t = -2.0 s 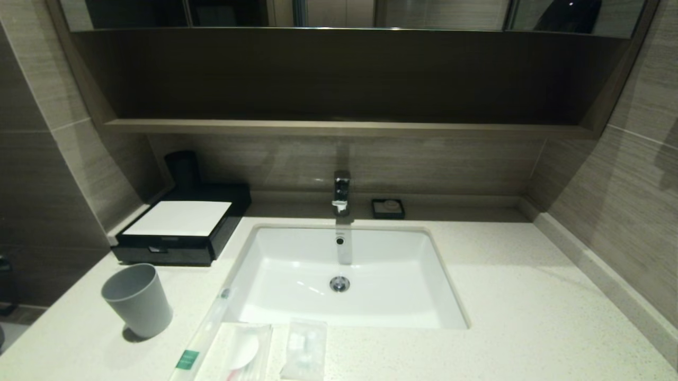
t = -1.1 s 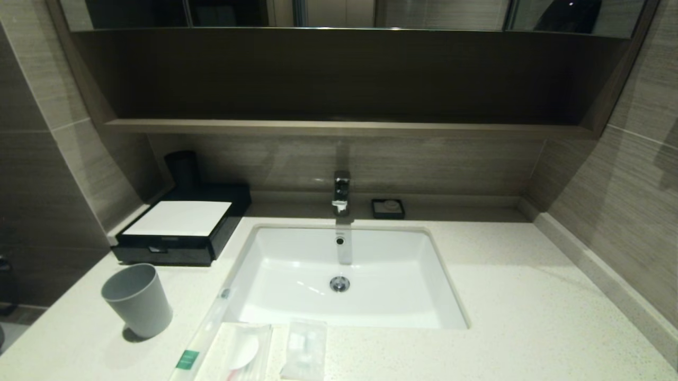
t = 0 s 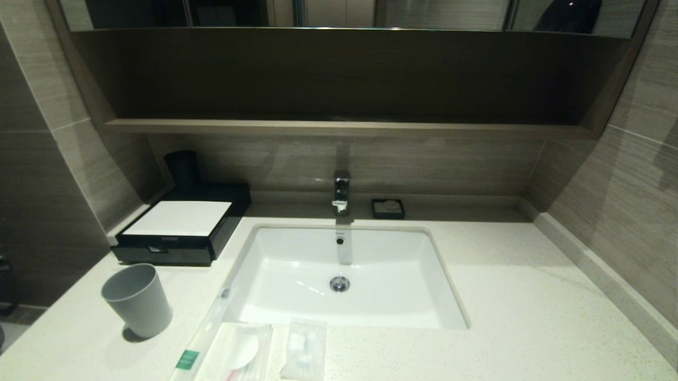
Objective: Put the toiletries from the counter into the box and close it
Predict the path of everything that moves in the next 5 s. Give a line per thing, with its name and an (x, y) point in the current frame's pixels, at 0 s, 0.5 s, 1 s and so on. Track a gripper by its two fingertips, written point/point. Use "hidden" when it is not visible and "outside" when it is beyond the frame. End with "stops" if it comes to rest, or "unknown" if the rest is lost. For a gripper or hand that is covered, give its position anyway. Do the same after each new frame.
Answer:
robot's left gripper: outside outside outside outside outside outside outside (53, 293)/(55, 292) (76, 274)/(78, 274) (83, 277)/(85, 277) (71, 280)/(97, 275)

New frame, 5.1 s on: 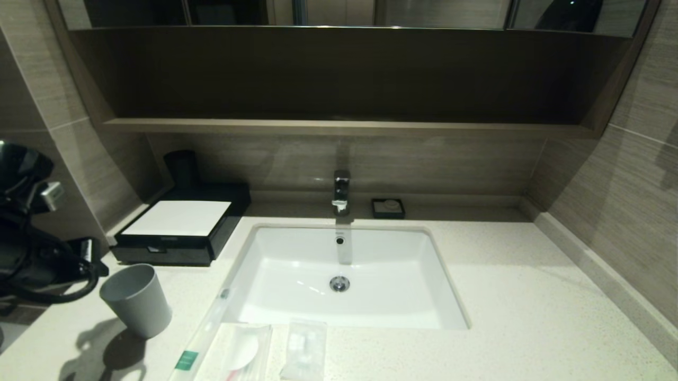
gray plastic cup: (138, 302) (138, 302) (138, 302) (138, 302) (138, 302) (138, 302) (130, 303) (114, 282) (103, 241) (112, 206) (135, 190)
robot's left gripper: (65, 282)/(105, 274) (56, 291)/(121, 275) (53, 300)/(126, 281) (58, 305)/(132, 284) (64, 312)/(137, 291) (70, 318)/(137, 297) (101, 311)/(111, 308) (89, 289)/(93, 288) (74, 247)/(78, 245) (83, 208)/(87, 207) (111, 190)/(114, 190)

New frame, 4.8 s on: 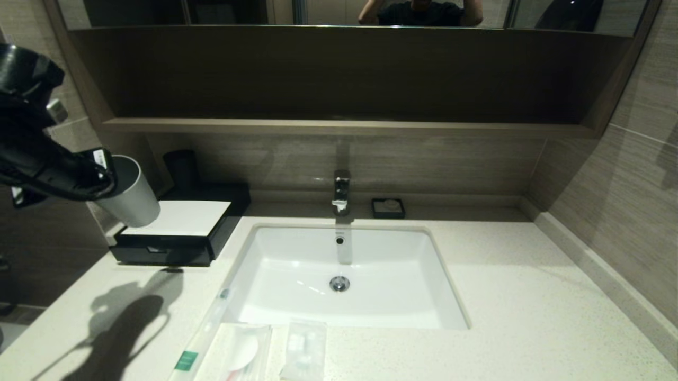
gray plastic cup: (125, 192) (150, 188) (169, 191) (179, 194) (184, 192) (186, 192) (186, 192) (186, 190) (186, 191) (185, 195) (184, 197)
robot's left gripper: (100, 195)/(104, 194) (129, 190)/(133, 190) (150, 188)/(153, 187) (161, 195)/(164, 194) (166, 192)/(168, 191) (169, 194)/(172, 194) (164, 186)/(167, 185) (166, 187)/(168, 187) (168, 192)/(171, 192) (166, 196)/(168, 195) (166, 198)/(168, 197)

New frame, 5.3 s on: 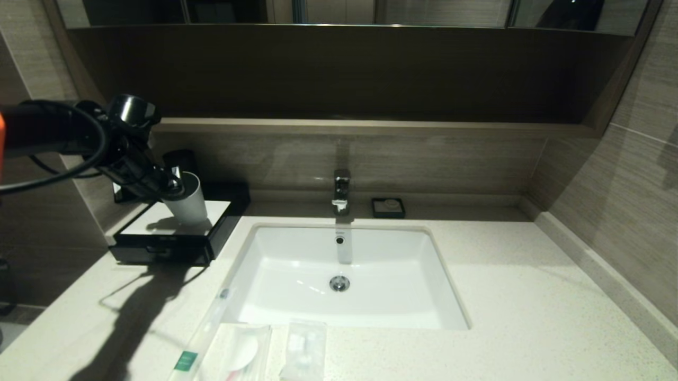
robot's left gripper: (167, 200)/(169, 200) (169, 201)/(172, 200) (171, 204)/(173, 204) (171, 205)/(174, 204) (158, 207)/(187, 200) (150, 200)/(193, 189) (138, 186)/(188, 174) (114, 164)/(159, 154) (129, 191)/(130, 191) (128, 205)/(130, 205) (136, 221)/(138, 221)

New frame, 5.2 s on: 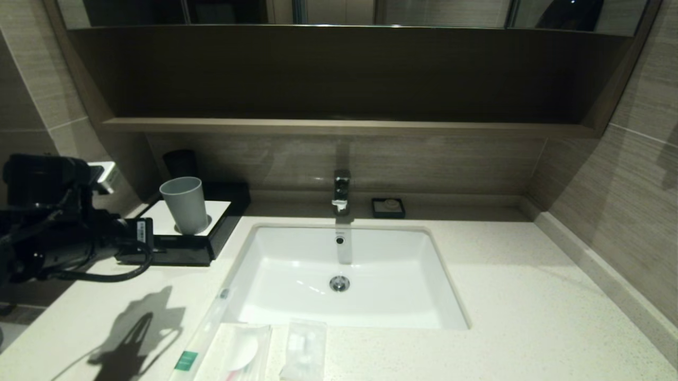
robot's left gripper: (144, 232)/(146, 232) (159, 235)/(161, 235) (161, 238)/(163, 238) (162, 241)/(164, 241) (154, 239)/(175, 238) (146, 239)/(188, 237) (150, 233)/(198, 231) (154, 231)/(204, 229) (158, 230)/(208, 227) (161, 226)/(210, 224) (163, 226)/(211, 224)

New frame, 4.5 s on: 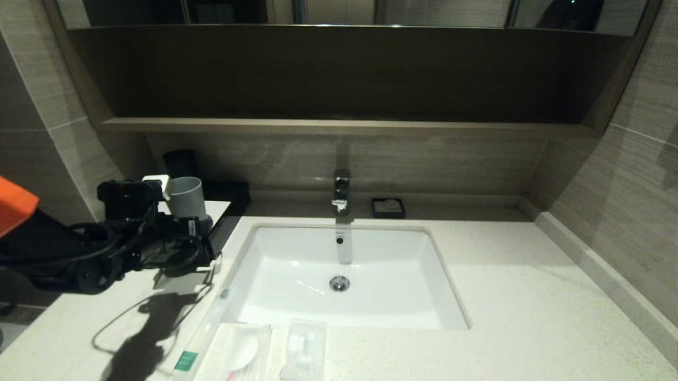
gray plastic cup: (185, 205) (185, 205) (185, 205) (185, 205) (185, 205) (185, 205) (187, 205) (181, 197) (177, 187) (181, 180) (187, 178)
robot's left gripper: (161, 226)/(210, 223) (163, 227)/(211, 224) (164, 225)/(212, 222) (167, 225)/(214, 221) (168, 223)/(214, 218) (170, 220)/(216, 216) (180, 217)/(209, 214) (177, 212)/(205, 209) (170, 199)/(198, 196) (177, 192)/(203, 189) (182, 188)/(208, 184)

